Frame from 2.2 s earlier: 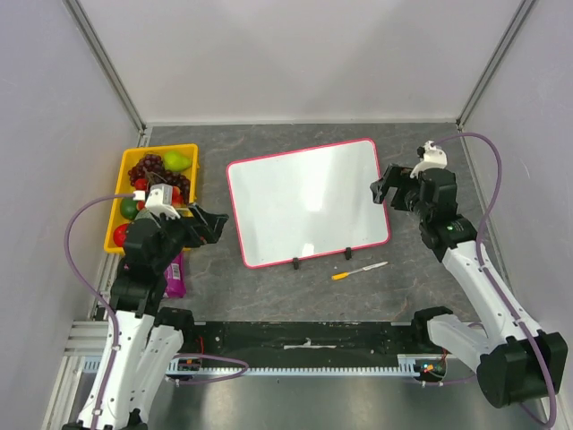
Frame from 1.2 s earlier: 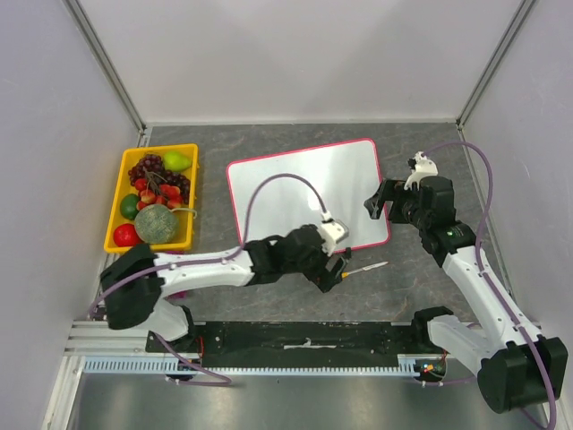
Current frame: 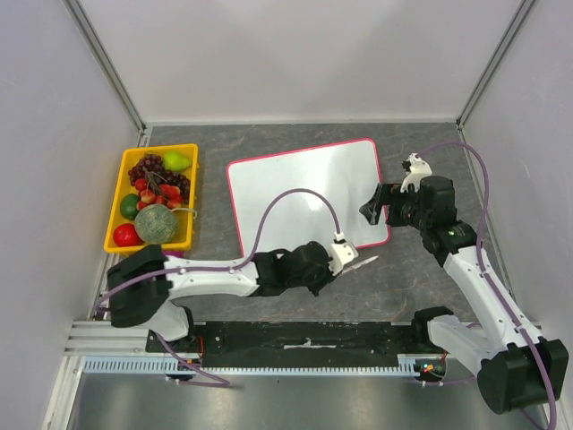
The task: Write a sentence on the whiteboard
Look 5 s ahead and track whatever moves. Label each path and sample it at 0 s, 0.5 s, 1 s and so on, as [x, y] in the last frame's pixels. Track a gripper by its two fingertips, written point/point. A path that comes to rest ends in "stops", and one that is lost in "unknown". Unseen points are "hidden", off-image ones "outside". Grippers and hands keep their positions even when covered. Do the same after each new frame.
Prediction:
white marker with orange cap: [352, 267] [309, 256] [297, 273] [297, 277] [301, 262] [304, 231] [306, 227] [297, 235] [279, 249] [283, 258] [282, 255]
robot's left gripper: [332, 277]/[332, 277] [287, 267]/[287, 267] [274, 284]/[274, 284] [269, 284]/[269, 284] [241, 239]/[268, 258] [286, 227]/[306, 235] [317, 220]/[317, 220] [295, 222]/[295, 222] [286, 242]/[287, 243] [292, 250]/[292, 251] [286, 241]/[294, 261]
robot's right gripper: [361, 209]/[387, 208] [321, 231]/[333, 216] [287, 280]/[287, 257] [285, 289]/[285, 289] [286, 267]/[286, 266] [300, 238]/[300, 238] [303, 233]/[304, 232] [299, 242]/[315, 226] [287, 278]/[286, 258] [279, 278]/[278, 275] [277, 275]/[277, 275]

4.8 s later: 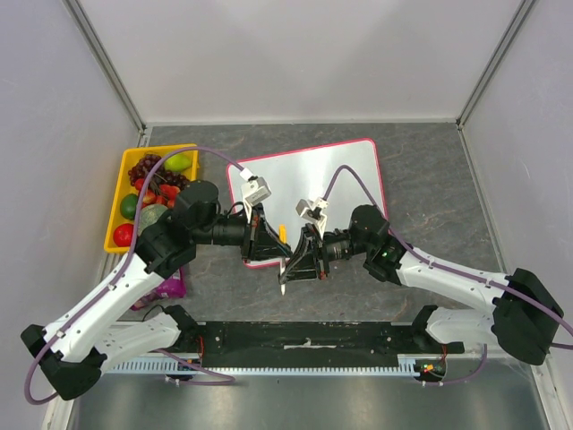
white marker with orange cap: [283, 260] [292, 237] [317, 207] [315, 204] [310, 210] [308, 222] [313, 222] [323, 214] [348, 197] [358, 193] [359, 193]
robot's left gripper: [291, 251]/[292, 252] [268, 234]/[284, 255] [297, 236]/[309, 250] [310, 240]/[310, 240] [297, 251]/[297, 251] [292, 263]/[292, 263] [292, 265]/[292, 265] [264, 243]/[280, 261] [268, 264]/[292, 269] [295, 274]/[307, 276] [296, 270]/[314, 273]
robot's right gripper: [278, 278]/[278, 278] [283, 254]/[283, 254] [306, 224]/[306, 224] [304, 225]/[306, 223] [300, 235]/[305, 218] [299, 239]/[298, 230] [294, 238]/[294, 238] [307, 225]/[307, 225] [344, 194]/[344, 194] [350, 194]/[350, 194] [352, 195]/[352, 195]

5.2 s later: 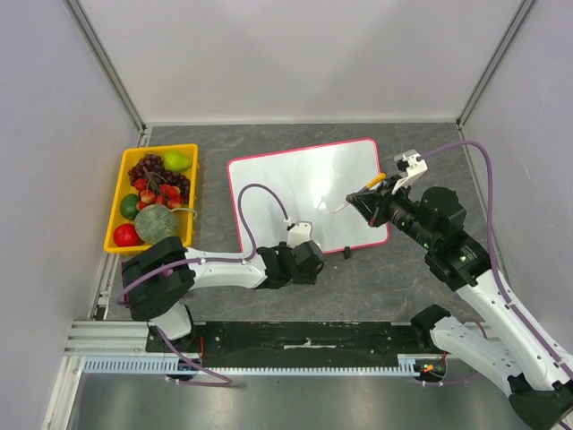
pink-framed whiteboard: [308, 200] [308, 200] [311, 200] [319, 212] [325, 230] [326, 234] stops
white marker with orange cap: [359, 193] [359, 193] [358, 194] [356, 197] [355, 199] [355, 200] [352, 199] [346, 197] [341, 196] [336, 193] [332, 191]
robot's left gripper: [294, 271]/[312, 273] [284, 270]/[303, 271] [291, 261]/[294, 262] [296, 271]/[296, 271] [304, 297]/[307, 297] [295, 313]/[321, 318] [295, 291]/[327, 300] [272, 262]/[299, 268] [278, 263]/[303, 268] [269, 231]/[292, 229] [250, 207]/[270, 207]
robot's right gripper: [352, 195]/[352, 195] [351, 195]/[351, 195] [350, 196]/[350, 196] [349, 199]/[349, 199] [349, 201]/[349, 201] [348, 203]/[348, 203] [344, 203]/[344, 203] [342, 198]/[342, 198] [334, 199]/[334, 199] [328, 202]/[328, 202] [325, 194]/[325, 194]

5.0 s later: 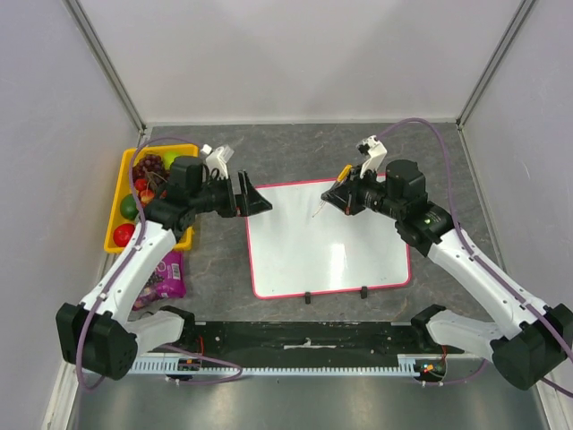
white marker with orange cap: [332, 191] [340, 201] [344, 211] [342, 215] [340, 215] [338, 216] stops
robot's left gripper: [251, 207]/[270, 206] [241, 224]/[261, 227] [240, 233]/[260, 235] [230, 227]/[250, 230] [232, 229]/[251, 233] [232, 229]/[251, 232] [233, 231]/[252, 234] [235, 231]/[253, 234] [239, 241]/[256, 238] [248, 231]/[261, 231] [253, 229]/[263, 231]
robot's right gripper: [326, 195]/[326, 195] [333, 204]/[333, 204] [337, 217]/[337, 217] [334, 219]/[334, 219] [333, 220]/[333, 220] [330, 220]/[330, 220] stops

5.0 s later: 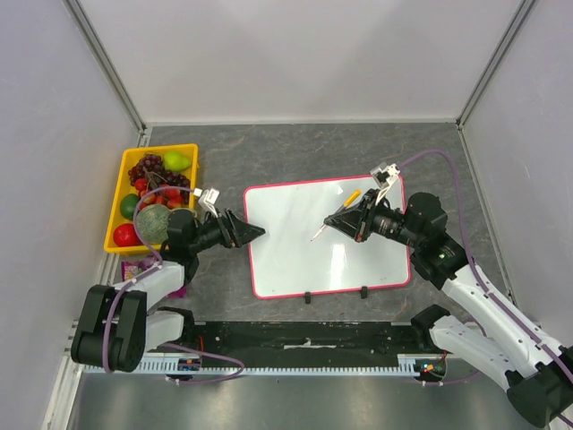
white marker with orange cap: [335, 215] [331, 213] [320, 205] [308, 198] [304, 189] [300, 179] [300, 177] [300, 182] [301, 190] stops
robot's left gripper: [252, 229]/[263, 230] [262, 234]/[267, 236] [266, 236]/[267, 236] stops
robot's right gripper: [327, 218]/[327, 218] [325, 217]/[325, 217] [309, 210]/[309, 210] [302, 200]/[302, 200] [298, 191]/[298, 191] [294, 179]/[294, 179] [295, 178]/[295, 178] [296, 182]/[296, 182] [296, 191]/[296, 191] [296, 196]/[296, 196] [294, 189]/[294, 189]

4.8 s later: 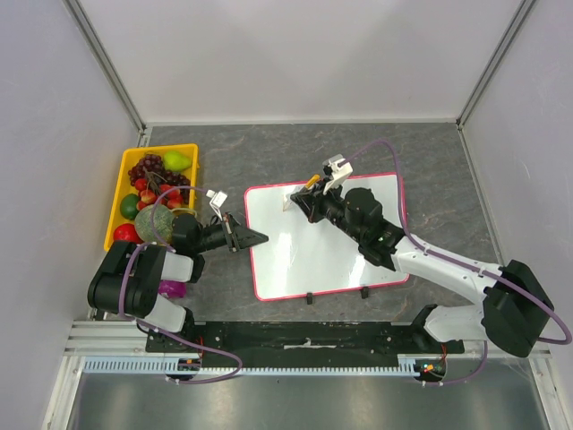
white marker with orange cap: [302, 192] [302, 188] [303, 186] [305, 185] [309, 180] [310, 174] [308, 175] [309, 180] [311, 185] [314, 186] [316, 184]
robot's right gripper: [295, 194]/[295, 194] [296, 187]/[296, 187] [297, 187]/[297, 187] [300, 185]/[300, 185] [302, 184]/[302, 184] [305, 172]/[305, 172] [303, 176]/[303, 176] [305, 185]/[305, 185] [306, 192]/[306, 192] [308, 187]/[308, 187] [312, 184]/[312, 184]

